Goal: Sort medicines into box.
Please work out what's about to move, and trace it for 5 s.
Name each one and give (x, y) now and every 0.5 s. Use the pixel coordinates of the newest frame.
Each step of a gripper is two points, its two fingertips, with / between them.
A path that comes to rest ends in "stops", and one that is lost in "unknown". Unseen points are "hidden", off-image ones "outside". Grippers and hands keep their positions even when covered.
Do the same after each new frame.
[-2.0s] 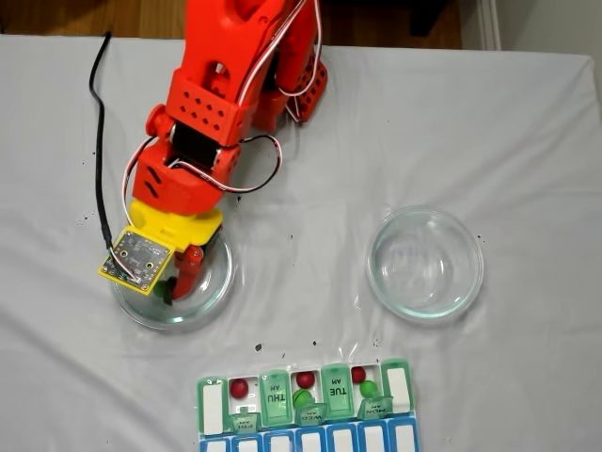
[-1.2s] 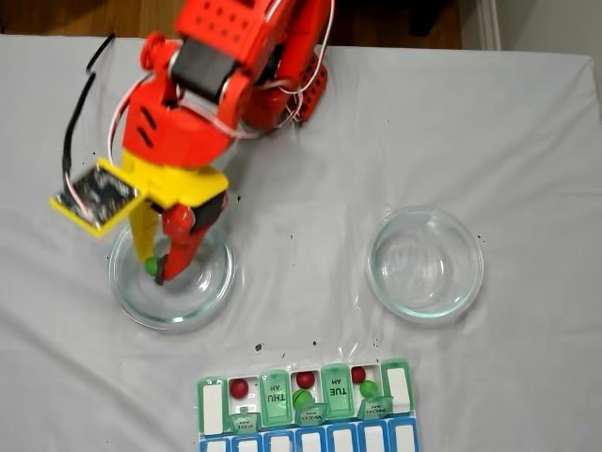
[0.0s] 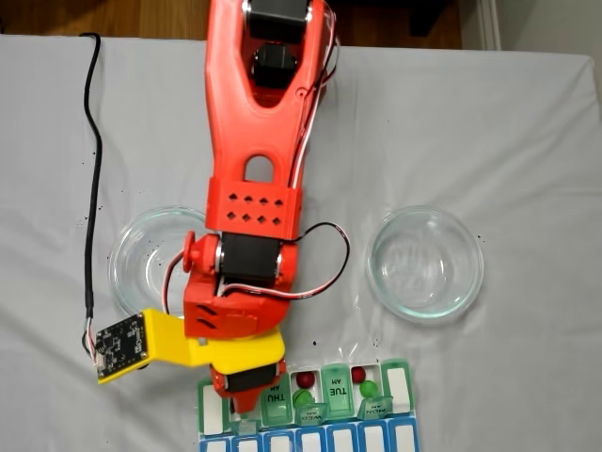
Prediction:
green MON AM lid: (375, 407) (375, 407) (375, 407) (375, 407) (375, 407) (375, 407) (375, 406) (374, 403) (372, 398) stops
gripper: (235, 396)/(238, 408) (246, 399)/(249, 410) (242, 425)/(251, 445) (247, 405)/(252, 415) (348, 414)/(348, 414) (395, 425)/(395, 425) (384, 424)/(384, 424) (373, 388)/(373, 388) (359, 379)/(359, 379) (360, 358)/(360, 358) (371, 317)/(371, 317)

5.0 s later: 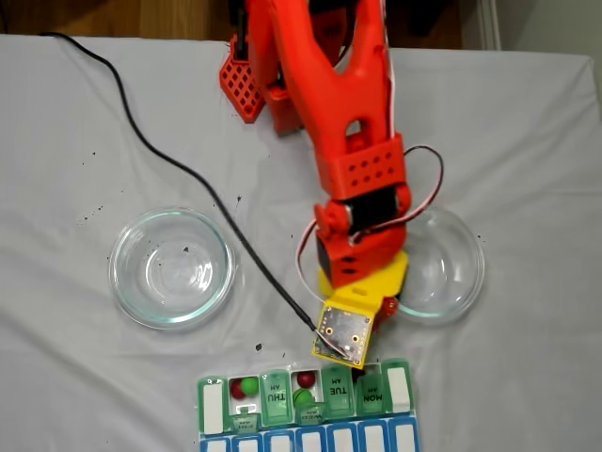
gripper: (371, 317)/(371, 317) (366, 352)/(366, 352) (377, 402)/(377, 402) (375, 390)/(375, 390) (366, 370)/(366, 370) (365, 367)/(365, 367) (337, 436)/(337, 436) (326, 443)/(326, 443) (318, 417)/(318, 417) (289, 394)/(289, 394) (312, 383)/(312, 383)

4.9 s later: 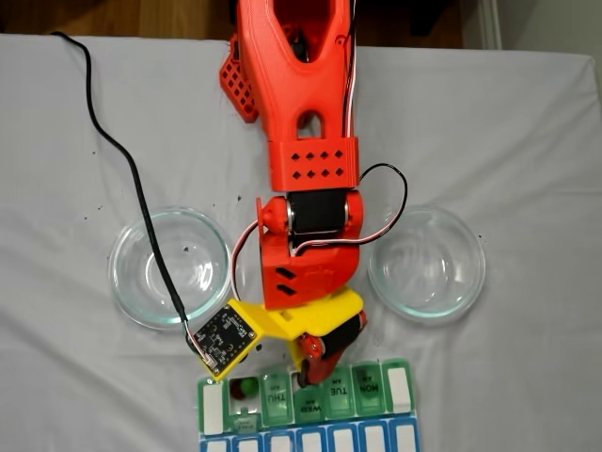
gripper: (311, 381)/(311, 381) (289, 393)/(289, 393) (312, 419)/(312, 419) (310, 412)/(310, 412) (323, 399)/(323, 399) (321, 388)/(321, 388) (316, 376)/(316, 376) (307, 378)/(307, 379) (281, 421)/(281, 421) outside (254, 433)/(254, 433)

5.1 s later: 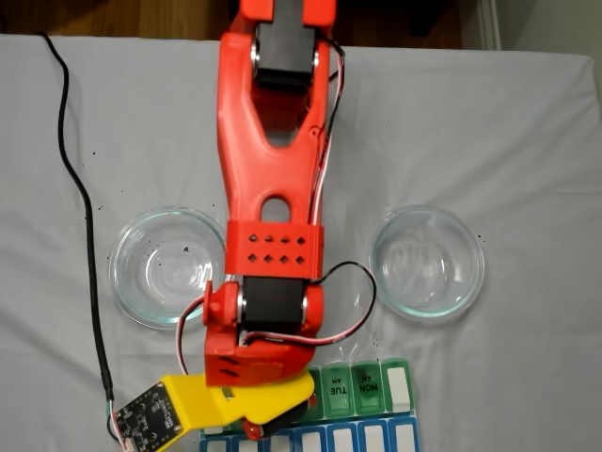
gripper: (255, 429)/(255, 429) (254, 426)/(254, 426) (253, 419)/(253, 419) (241, 402)/(241, 402) (249, 364)/(249, 364) (245, 380)/(245, 380) (246, 312)/(246, 312) (280, 240)/(280, 240) (285, 197)/(285, 197) stops

